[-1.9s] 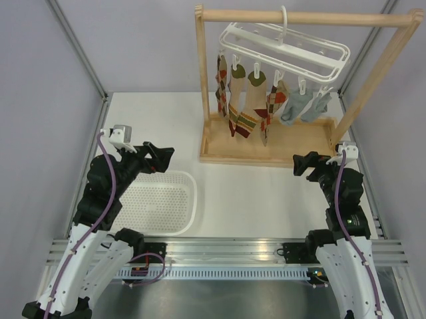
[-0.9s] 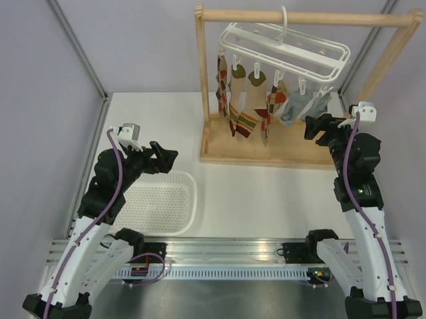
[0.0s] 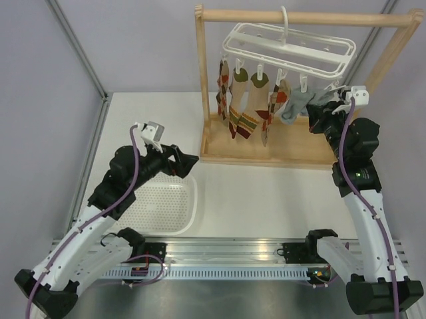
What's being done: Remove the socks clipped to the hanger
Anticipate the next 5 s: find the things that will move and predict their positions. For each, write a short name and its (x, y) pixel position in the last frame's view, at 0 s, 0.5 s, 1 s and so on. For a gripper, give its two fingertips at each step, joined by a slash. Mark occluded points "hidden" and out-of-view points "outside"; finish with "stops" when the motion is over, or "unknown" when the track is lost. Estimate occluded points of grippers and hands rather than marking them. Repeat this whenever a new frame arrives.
grey sock: (320, 98) (313, 111) (311, 118) (311, 119) (311, 119) (308, 118) (304, 119) (306, 118) (309, 121) (312, 124) (312, 124)
robot's left gripper: (179, 149)/(198, 156) (241, 133)/(258, 150) (282, 123)/(296, 145) (295, 122)/(308, 144) (303, 130)/(306, 135) (303, 130)/(303, 130) (299, 131)/(299, 131) (304, 128)/(304, 128) (306, 133)/(306, 133) stops
robot's right gripper: (309, 105)/(309, 105) (306, 114)/(306, 114) (305, 122)/(305, 122) (305, 123)/(305, 123) (304, 124)/(304, 124) (300, 131)/(318, 128) (319, 109)/(342, 108) (321, 101)/(343, 102) (318, 94)/(340, 96) (309, 93)/(329, 93) (304, 89)/(323, 90)

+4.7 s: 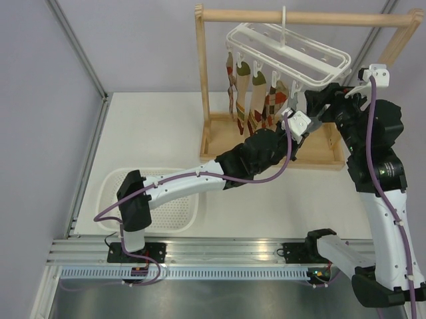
grey sock: (312, 123) (312, 124) (313, 122) (308, 131) (295, 153) (249, 140) (191, 156) (161, 171) (157, 187) (167, 201) (167, 201)
robot's left gripper: (308, 133)/(308, 133) (309, 134)/(309, 134) (309, 134)/(309, 134) (308, 134)/(308, 134) (289, 157)/(289, 157) (246, 147)/(246, 147) (191, 164)/(191, 164) (163, 176)/(163, 176) (157, 189)/(157, 189) (147, 195)/(166, 185) (157, 180)/(176, 174)
robot's right gripper: (307, 91)/(328, 91) (309, 90)/(329, 92) (322, 86)/(338, 89) (326, 87)/(327, 87) (324, 87)/(325, 87) (312, 102)/(341, 108) (305, 133)/(331, 139) (304, 144)/(329, 151) stops

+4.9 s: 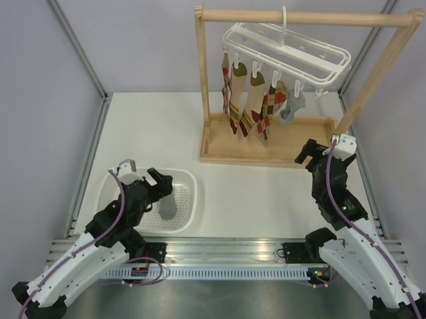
grey sock: (292, 107) (293, 107) (292, 107) (293, 106) (294, 106) (292, 106) (285, 108) (282, 111) (277, 113) stops
argyle sock: (270, 109) (272, 108) (272, 108) (272, 108) (272, 108) (272, 108) (269, 106) (266, 107) (260, 107) stops
robot's left gripper: (151, 185)/(170, 177) (223, 150)/(243, 158) (277, 122)/(297, 137) (286, 118)/(307, 132) (283, 110)/(304, 121) (294, 113)/(294, 113) (287, 115)/(287, 115) (283, 120)/(283, 120) (280, 120)/(280, 120) stops
robot's right gripper: (305, 146)/(330, 154) (309, 143)/(334, 152) (313, 138)/(336, 148) (323, 135)/(344, 145) (321, 134)/(340, 144) (318, 134)/(337, 143) (315, 128)/(336, 133) (313, 129)/(336, 123) (313, 110)/(329, 107) (333, 74)/(354, 74) (355, 16)/(387, 22)

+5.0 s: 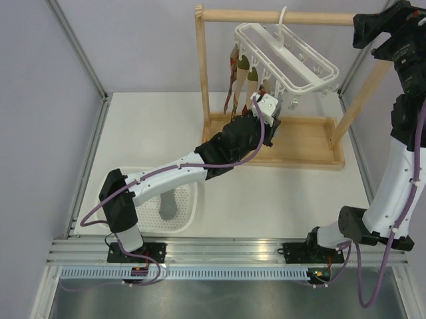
grey sock: (276, 113) (277, 113) (275, 116) (268, 123) (267, 126) (265, 125) (262, 120) (260, 117) (260, 118) (258, 120) (259, 124)
white clip hanger: (286, 57) (287, 57) (288, 56) (282, 49) (284, 49) (284, 50) (284, 54) stops
robot's left gripper: (279, 121)/(279, 121) (280, 119)/(280, 119) (279, 120)/(279, 120) (271, 130)/(271, 130) (269, 135)/(269, 135) (266, 137)/(266, 137) (259, 124)/(259, 124) (261, 125)/(261, 125) (262, 127)/(262, 127) stops
robot's right gripper: (357, 16)/(389, 22) (294, 43)/(326, 43) (250, 77)/(282, 74) (251, 95)/(281, 95) (253, 100)/(281, 102) (255, 97)/(283, 102) (276, 91)/(303, 101) (286, 98)/(311, 108) (267, 110)/(292, 119) (258, 103)/(283, 113) (261, 90)/(286, 102)

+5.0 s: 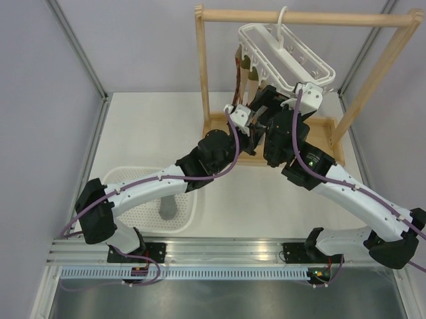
grey sock: (259, 124) (262, 125) (260, 124) (251, 126) (218, 135) (171, 153) (140, 178) (141, 193) (144, 195) stops
argyle sock: (256, 106) (258, 104) (260, 104) (260, 106) (265, 108) (258, 109) stops
robot's left gripper: (265, 128)/(265, 128) (266, 131)/(266, 131) (266, 132)/(266, 132) (261, 134)/(261, 134) (225, 142)/(225, 142) (179, 159)/(179, 159) (154, 183)/(154, 183) (142, 196)/(160, 183) (147, 189)/(166, 178) (200, 133)/(222, 134) (247, 115)/(270, 125)
robot's right gripper: (261, 90)/(286, 102) (270, 79)/(289, 89) (275, 81)/(279, 83) (270, 85)/(292, 94) (288, 112)/(310, 119) (289, 138)/(311, 146) (291, 152)/(310, 161) (288, 157)/(307, 165) (286, 158)/(305, 166) (287, 160)/(305, 168) (285, 162)/(302, 169)

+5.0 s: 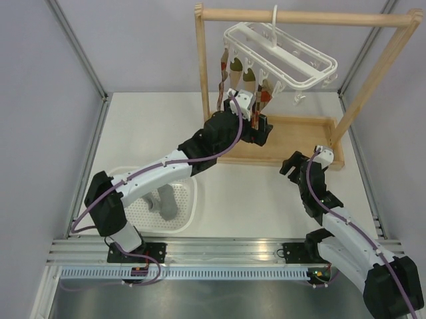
argyle sock: (261, 108) (261, 109) (264, 110) (264, 111) (259, 112) (265, 119) (259, 117) (255, 119) (251, 120) (247, 119) (244, 118)
robot's left gripper: (249, 115)/(271, 125) (258, 109)/(281, 119) (260, 107)/(276, 114) (265, 106)/(265, 106) (258, 110)/(258, 110) (268, 119)/(268, 119) (261, 124)/(261, 124) (257, 122)/(257, 122) (250, 116)/(250, 116) stops
robot's right gripper: (285, 161)/(302, 169) (285, 162)/(301, 170) (285, 161)/(300, 169) (285, 162)/(300, 169) (284, 162)/(299, 168) (279, 145)/(295, 149) (273, 130)/(290, 131) (252, 112)/(269, 111) (239, 102)/(260, 103) (237, 94)/(259, 98) (237, 85)/(260, 90)

